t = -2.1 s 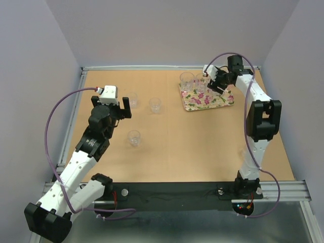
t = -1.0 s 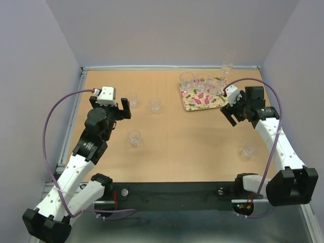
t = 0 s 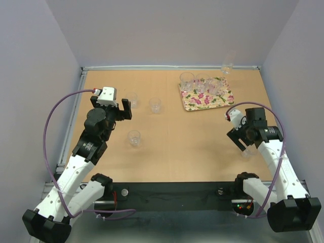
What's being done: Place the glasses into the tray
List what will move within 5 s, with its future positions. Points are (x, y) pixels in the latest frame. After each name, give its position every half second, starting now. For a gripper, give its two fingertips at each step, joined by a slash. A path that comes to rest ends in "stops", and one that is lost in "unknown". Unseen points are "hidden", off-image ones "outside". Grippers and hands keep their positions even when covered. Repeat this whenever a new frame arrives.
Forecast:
small clear glass: (249, 150) (249, 150) (249, 150) (249, 150) (249, 150) (249, 149) (248, 148) (244, 123) (236, 105) (228, 93) (227, 91)
robot's left gripper: (110, 100)/(130, 102) (111, 100)/(130, 102) (116, 103)/(134, 106) (116, 102)/(135, 105) (117, 102)/(135, 105) (117, 101)/(136, 105) (116, 101)/(135, 105) (111, 103)/(130, 107) stops
robot's right gripper: (242, 145)/(255, 133) (246, 148)/(258, 137) (249, 147)/(262, 135) (256, 147)/(268, 138) (252, 145)/(261, 140) (253, 146)/(256, 144) (253, 144)/(253, 144) (249, 120)/(249, 120) (245, 100)/(245, 100) (235, 92)/(235, 92) (234, 90)/(235, 90)

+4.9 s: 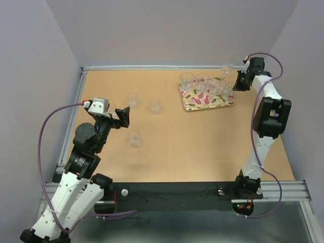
robot's left gripper: (110, 103)/(129, 107) (110, 103)/(129, 107) (109, 103)/(129, 106) (109, 103)/(128, 106) (112, 105)/(131, 108) (122, 114)/(138, 114) (123, 127)/(137, 121) (123, 134)/(135, 126) (123, 140)/(132, 133) (128, 141)/(131, 139) (132, 138)/(132, 138)
robot's right gripper: (234, 90)/(234, 90) (232, 89)/(236, 90) (229, 88)/(242, 88) (225, 102)/(237, 98) (220, 114)/(232, 107) (218, 119)/(229, 111) (219, 118)/(230, 110) stops

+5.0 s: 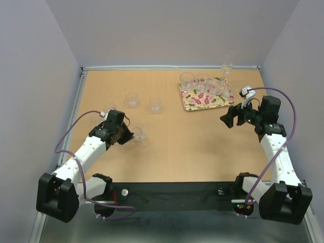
small clear glass: (138, 135) (161, 115) (180, 104) (187, 95) stops
robot's left gripper: (133, 137)/(133, 137) (153, 115)/(153, 115) (175, 102)/(175, 102) (183, 93)/(183, 93) (182, 94)/(182, 94) (181, 93)/(181, 93) (178, 93)/(184, 92) (178, 91)/(188, 90) (162, 80)/(176, 81) (127, 90)/(144, 92) (118, 106)/(136, 108)
robot's right gripper: (220, 117)/(232, 110) (221, 117)/(233, 110) (221, 116)/(233, 109) (221, 116)/(233, 109) (221, 116)/(233, 109) (221, 116)/(233, 109) (221, 116)/(233, 109) (221, 116)/(234, 109) (222, 116)/(235, 109) (218, 119)/(229, 109) (202, 117)/(209, 106)

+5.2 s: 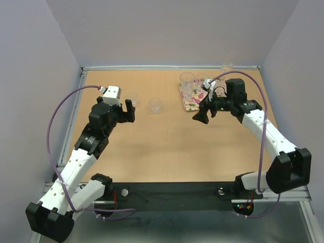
small clear glass: (155, 105) (155, 105) (155, 105) (155, 105) (156, 105) (157, 106) (166, 105) (182, 105) (204, 100) (203, 96) (201, 94)
robot's left gripper: (117, 105)/(134, 107) (110, 104)/(128, 105) (105, 103)/(124, 103) (104, 103)/(123, 103) (104, 103)/(123, 103) stops
robot's right gripper: (193, 117)/(199, 104) (173, 116)/(179, 104) (163, 107)/(171, 97) (157, 102)/(167, 95) (158, 102)/(163, 99) (160, 101)/(161, 101) (166, 99)/(166, 99) (186, 100)/(186, 100) (207, 97)/(207, 97) (206, 93)/(206, 93) (205, 92)/(205, 92)

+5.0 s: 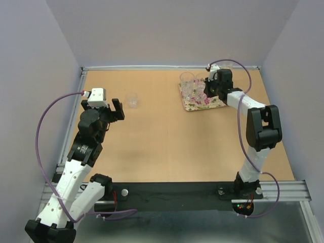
robot's left gripper: (101, 103)/(121, 103) (101, 103)/(121, 103) (101, 103)/(120, 103) (101, 103)/(120, 103) (101, 103)/(120, 102) (102, 105)/(121, 103) (95, 108)/(112, 102) (87, 119)/(98, 107) (89, 123)/(95, 114) (93, 124)/(96, 119) (97, 124)/(97, 123)
robot's right gripper: (205, 91)/(205, 91) (203, 90)/(205, 90) (201, 90)/(207, 88) (202, 86)/(214, 81) (205, 100)/(219, 90) (206, 114)/(217, 103) stops

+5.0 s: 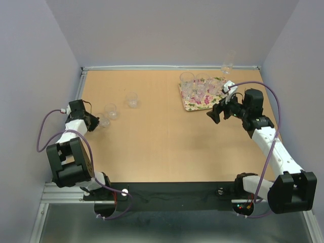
small clear glass: (102, 120) (104, 115) (123, 119) (146, 124) (168, 127) (176, 124) (180, 123) stops
robot's left gripper: (97, 124)/(97, 123) (100, 119)/(100, 118) (121, 118)/(122, 118) (147, 122)/(147, 122) (162, 126)/(163, 126) (173, 122)/(174, 122) (176, 122)/(176, 122) (176, 123)/(177, 123) (176, 121)/(177, 121) (174, 121)/(178, 120) (172, 119)/(181, 117)
robot's right gripper: (207, 112)/(219, 101) (207, 112)/(219, 101) (206, 115)/(217, 103) (203, 121)/(211, 109) (196, 118)/(204, 106) (183, 117)/(193, 106) (181, 118)/(191, 109) (181, 119)/(188, 113) (182, 119)/(186, 116) (182, 118)/(184, 117) (185, 117)/(186, 117)

